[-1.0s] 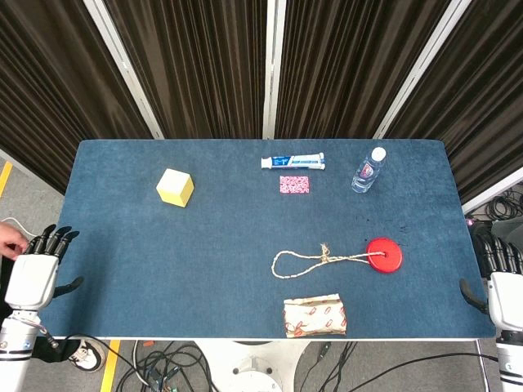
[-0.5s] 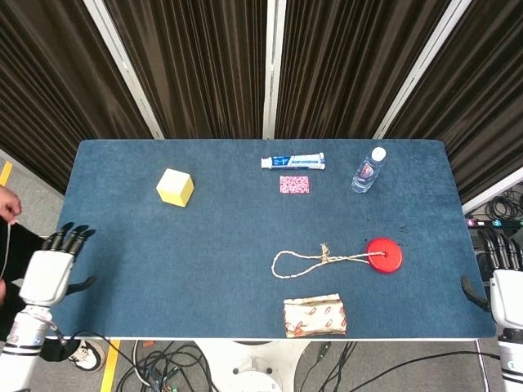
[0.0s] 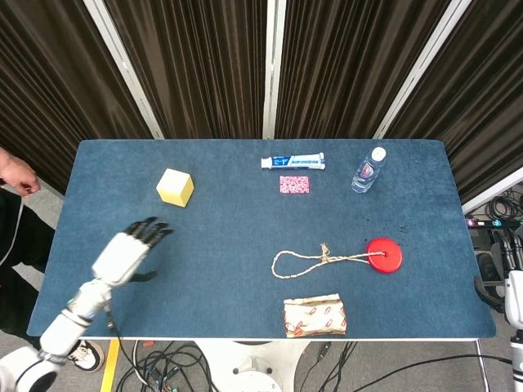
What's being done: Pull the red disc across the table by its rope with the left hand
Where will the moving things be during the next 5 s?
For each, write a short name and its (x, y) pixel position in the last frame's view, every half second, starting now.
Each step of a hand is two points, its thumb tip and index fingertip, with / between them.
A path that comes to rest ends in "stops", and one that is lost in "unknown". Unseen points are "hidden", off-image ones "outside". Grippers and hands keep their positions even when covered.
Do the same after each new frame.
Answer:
red disc: (384, 255) (384, 255) (384, 255) (384, 255) (384, 255) (378, 255) (349, 256) (338, 254) (272, 248) (188, 240) (149, 236)
knotted beige rope loop: (320, 261) (320, 261) (320, 261) (320, 261) (320, 259) (314, 257) (292, 260) (281, 255) (212, 237) (126, 232) (98, 236)
left robot hand: (156, 274)/(173, 230) (230, 277)/(261, 246) (252, 288)/(288, 263) (253, 291)/(285, 268) (246, 285)/(274, 266) (238, 280)/(265, 262) (239, 273)/(256, 262) (226, 264)/(237, 255) (154, 245)/(163, 233) (72, 235)/(77, 225) (67, 243)/(73, 233)
right robot hand: (476, 278)/(496, 233) outside outside outside outside outside outside outside outside (485, 275)/(507, 233) (485, 274)/(506, 233)
human hand: (24, 194)/(33, 192) (18, 240)/(27, 237) (13, 240)/(20, 236) (21, 206)/(27, 205) (22, 194)/(30, 195) (21, 235)/(28, 235) (19, 238)/(26, 237) (25, 213)/(32, 213) (25, 199)/(34, 199) outside (22, 216)/(29, 216)

